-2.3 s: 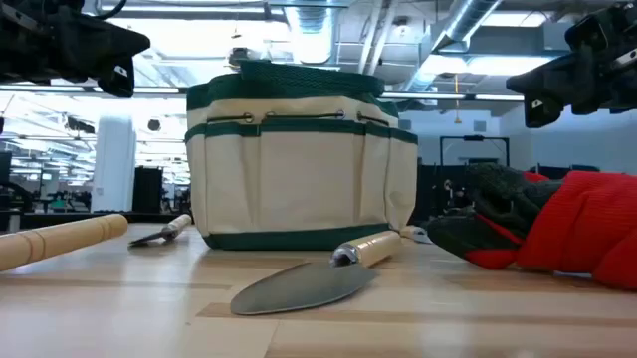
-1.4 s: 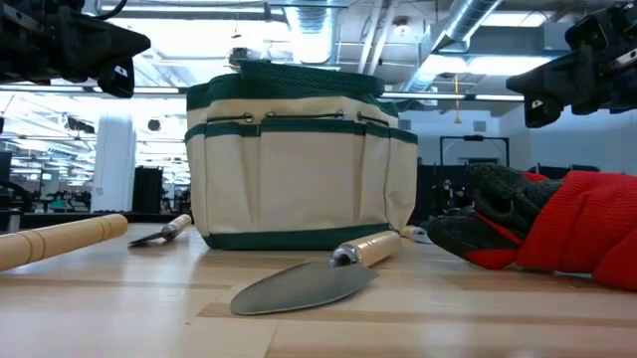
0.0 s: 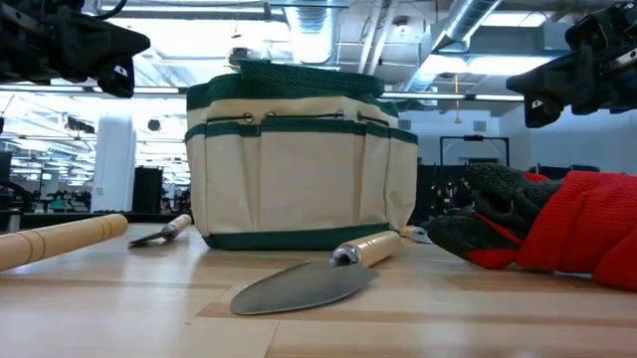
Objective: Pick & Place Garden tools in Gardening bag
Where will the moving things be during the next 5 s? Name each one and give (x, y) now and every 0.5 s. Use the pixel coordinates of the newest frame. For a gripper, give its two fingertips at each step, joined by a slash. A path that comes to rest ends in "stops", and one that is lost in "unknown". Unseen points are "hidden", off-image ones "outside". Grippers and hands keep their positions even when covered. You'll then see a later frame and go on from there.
robot's left gripper: (146, 43)/(146, 43) (147, 43)/(146, 43) (146, 43)/(146, 43) (146, 43)/(146, 43) (146, 36)/(146, 36) (148, 37)/(148, 37) (156, 43)/(156, 43) (156, 40)/(155, 40) (155, 36)/(155, 36) (163, 52)/(163, 52) (194, 25)/(194, 25)
robot's right gripper: (505, 85)/(505, 85) (505, 85)/(505, 85) (505, 85)/(505, 85) (505, 85)/(505, 85) (504, 85)/(504, 85) (500, 85)/(500, 85) (501, 81)/(501, 81) (501, 84)/(501, 84) (498, 71)/(498, 71) (488, 86)/(488, 86) (474, 115)/(474, 115)

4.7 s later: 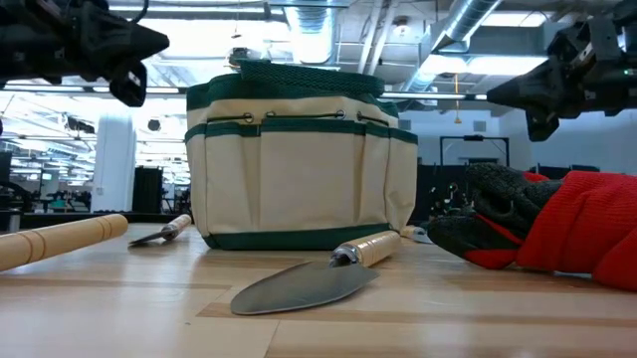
red and black gardening gloves: (549, 226) (549, 226) (549, 226) (549, 226) (549, 226) (549, 226) (549, 226) (550, 227) (557, 230) (549, 202) (528, 152)
robot's left gripper: (170, 42)/(170, 42) (196, 25)/(196, 25) (199, 25)/(199, 25) (199, 25)/(199, 25) (199, 24)/(199, 24) (199, 25)/(199, 24) (199, 25)/(199, 25) (199, 28)/(198, 28) (193, 51)/(193, 51) stops
robot's right gripper: (484, 96)/(484, 96) (468, 116)/(468, 116) (450, 71)/(450, 71) (446, 80)/(446, 80) (476, 75)/(476, 75) (490, 83)/(488, 86) (550, 106)/(526, 136) (517, 150)/(507, 162) (547, 210)/(536, 220) (530, 211)/(530, 211) (497, 96)/(497, 96)

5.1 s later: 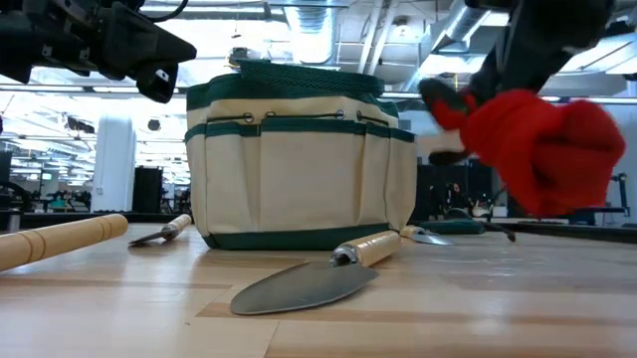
red and black gardening gloves: (526, 145) (495, 53) (397, 14) (324, 35) (307, 44) (310, 55) (314, 69) (315, 63) hidden hidden hidden
robot's right gripper: (504, 86)/(504, 86) outside outside (322, 18)/(322, 18) (322, 25)/(322, 25) (322, 35)/(322, 35) (331, 52)/(331, 52) (334, 54)/(332, 56) (356, 24)/(351, 35) (402, 67)/(402, 68) (411, 74)/(411, 74)

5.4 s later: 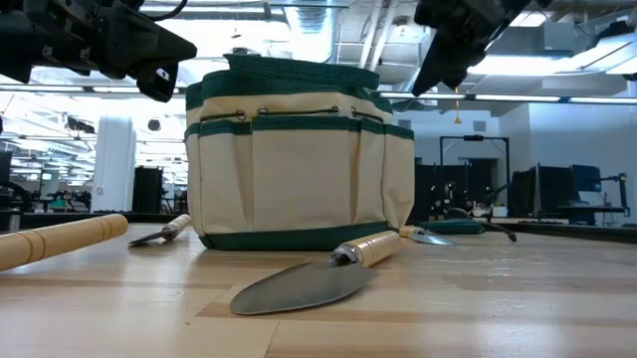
green-handled pruning shears: (442, 227) (442, 227) (442, 227) (442, 227) (442, 227) (442, 227) (441, 202) (437, 154) (406, 85) (375, 45) (344, 6)
robot's left gripper: (193, 49)/(193, 49) (208, 64)/(208, 64) (209, 66)/(209, 66) (209, 66)/(209, 66) (209, 66)/(209, 66) (209, 66)/(209, 66) (209, 66)/(209, 66) (209, 66)/(209, 66) (209, 66)/(209, 66) (209, 66)/(209, 66) (201, 50)/(201, 50)
robot's right gripper: (411, 94)/(411, 94) (433, 132)/(433, 132) (443, 199)/(446, 200) (447, 221)/(452, 218) (442, 219)/(446, 217) (453, 246)/(456, 242) (449, 206)/(450, 205) (444, 152)/(445, 151) (410, 79)/(411, 80) outside outside

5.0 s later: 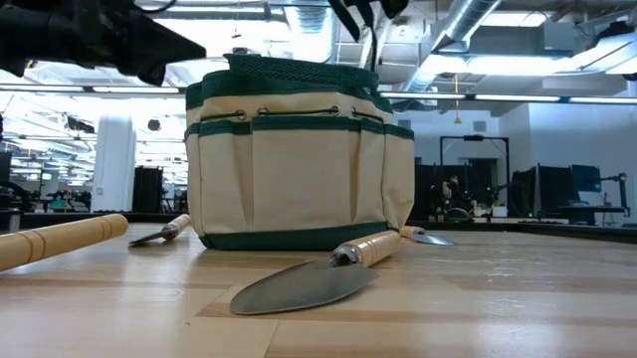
green-handled pruning shears: (344, 6) (321, 7) (312, 12) (309, 46) (297, 70) hidden hidden hidden hidden hidden hidden
robot's left gripper: (201, 50)/(201, 50) (178, 51)/(177, 51) stops
robot's right gripper: outside outside outside (337, 39)/(333, 45) (346, 108)/(343, 114) (354, 109)/(351, 115) (349, 101)/(339, 120) (334, 84)/(327, 100) (298, 68)/(293, 79) (279, 78)/(277, 88) (276, 80)/(275, 89)

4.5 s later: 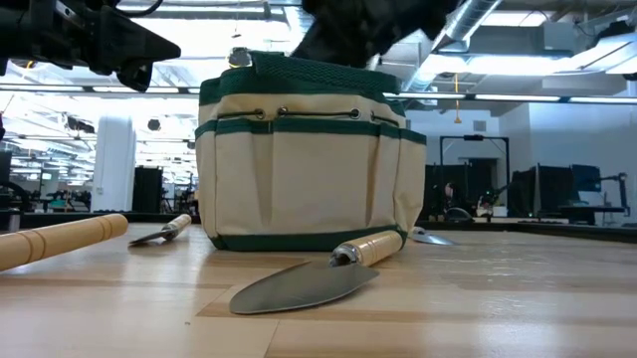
robot's left gripper: (178, 52)/(178, 52) (179, 54)/(178, 53) (225, 33)/(225, 32) (235, 68)/(235, 68) (235, 63)/(235, 63) (235, 94)/(230, 88) (236, 94)/(224, 79) (250, 93)/(240, 75) (252, 102)/(244, 88) (249, 94)/(249, 93) (256, 58)/(256, 58)
robot's right gripper: (279, 78)/(277, 88) (276, 80)/(275, 89) (330, 70)/(329, 73) (387, 80)/(387, 80) (405, 88)/(405, 88) (405, 95)/(405, 95) (406, 96)/(406, 96) stops

